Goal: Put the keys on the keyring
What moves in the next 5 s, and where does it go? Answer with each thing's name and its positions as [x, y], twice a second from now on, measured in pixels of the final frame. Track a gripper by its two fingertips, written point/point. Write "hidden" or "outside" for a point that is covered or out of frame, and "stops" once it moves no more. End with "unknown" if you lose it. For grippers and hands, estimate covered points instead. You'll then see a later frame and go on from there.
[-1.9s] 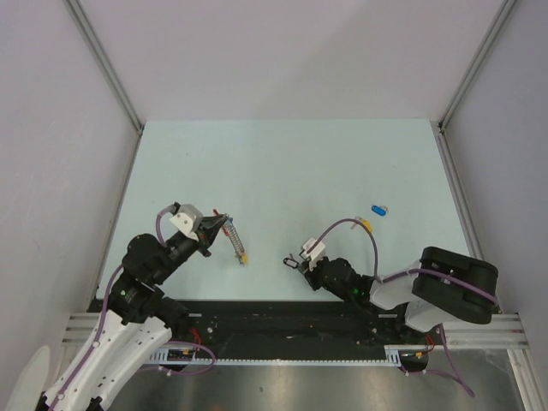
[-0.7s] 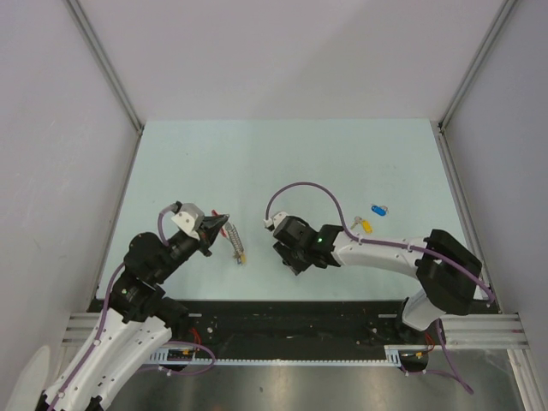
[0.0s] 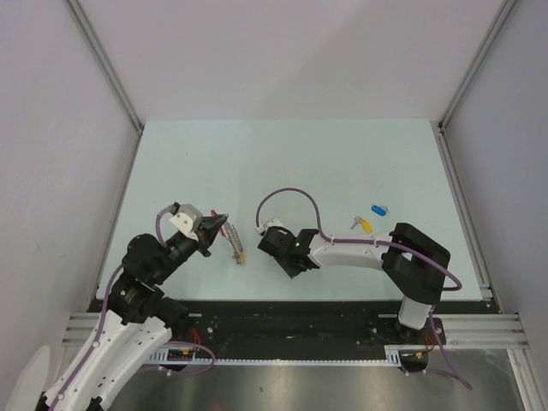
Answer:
red-handled metal keyring holder: [232, 237] [232, 237] [232, 237] [232, 237] [233, 237] [237, 238] [260, 238] [276, 234] [274, 245] [278, 247] [279, 247]
key with black tag: hidden hidden hidden hidden hidden hidden [308, 231] [303, 230] [294, 233] [290, 236] [291, 236]
robot's left gripper: [226, 216]/[226, 216] [226, 216]/[226, 216] [226, 216]/[226, 216] [226, 216]/[226, 216] [226, 216]/[226, 216] [233, 219]/[233, 219] [259, 215]/[259, 215] [275, 221]/[275, 221] [273, 234]/[273, 234] [277, 233]/[277, 233] [280, 231]/[280, 231]
robot's right gripper: [293, 268]/[299, 264] [295, 266]/[299, 263] [300, 264]/[301, 263] [304, 260]/[305, 259] [306, 258]/[306, 258] [300, 233]/[300, 233] [312, 227]/[312, 227] [303, 228]/[303, 228] [294, 230]/[294, 230] stops

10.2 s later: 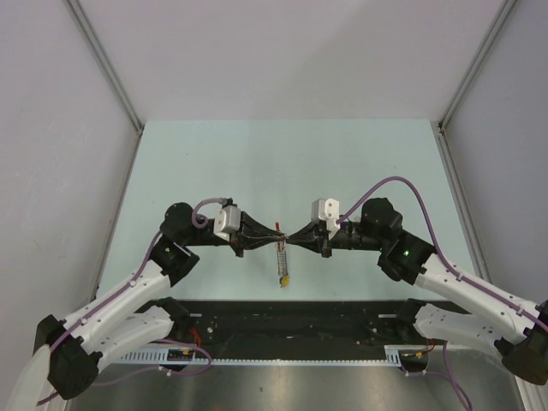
red-handled metal keyring holder: [282, 253] [281, 250] [281, 248] [280, 246] [278, 245] [272, 245] [269, 249] [276, 261] [275, 269] stops
robot's left gripper: [284, 238]/[284, 238] [285, 236]/[285, 236] [284, 229]/[284, 229] [282, 226]/[282, 226] [277, 226]/[277, 226] [270, 222]/[270, 222] [260, 221]/[262, 225] [258, 216]/[263, 225] [275, 243]/[275, 252] [277, 253]/[277, 254] [276, 250]/[276, 250]
robot's right gripper: [286, 239]/[286, 239] [285, 239]/[285, 239] [286, 234]/[286, 234] [284, 235]/[284, 235] [281, 235]/[281, 235] [275, 233]/[275, 233] [274, 235]/[274, 235] [279, 251]/[279, 251] stops

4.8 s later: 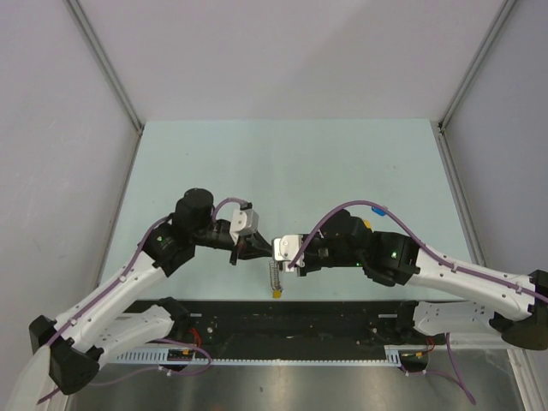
red-handled metal keyring holder: [276, 268] [276, 263] [273, 262] [270, 261] [272, 264] [276, 271] [279, 275] [279, 274] [280, 262] [282, 248] [286, 244]
robot's left gripper: [276, 253]/[276, 253] [276, 244]/[276, 244] [275, 235]/[275, 235] [268, 229]/[270, 235] [266, 225]/[270, 242] [277, 242]/[276, 257] [282, 250]/[280, 262] [281, 255]/[280, 261] [279, 245]/[279, 245] [285, 225]/[285, 225] [270, 202]/[279, 218]
robot's right gripper: [281, 253]/[281, 253] [283, 249]/[283, 249] [280, 244]/[280, 244] [278, 246]/[278, 246] [281, 261]/[281, 261] [284, 262]/[284, 262] [284, 261]/[284, 261] [284, 260]/[284, 260] [286, 249]/[286, 249] [288, 234]/[288, 234] [290, 230]/[290, 230]

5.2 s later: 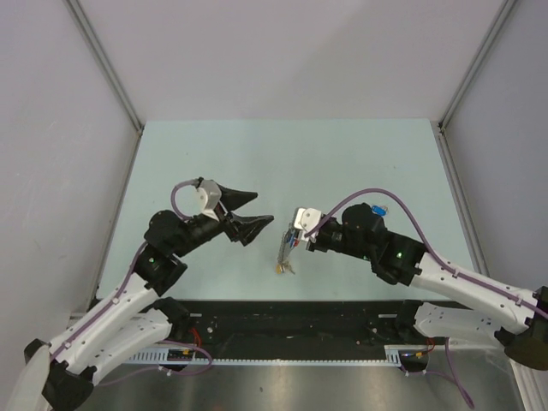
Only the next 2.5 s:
red-handled metal keyring holder: [288, 243] [297, 214] [306, 179] [317, 206] stops
robot's left gripper: [257, 194]/[272, 215] [207, 191]/[236, 200] [184, 202]/[215, 203] [164, 206]/[196, 204] [146, 214]/[178, 210] [140, 218]/[171, 211]
robot's right gripper: [293, 226]/[293, 226] [294, 180]/[294, 180] [310, 175]/[310, 175] [319, 227]/[331, 221] [362, 207]/[394, 203] [416, 212]/[452, 218]

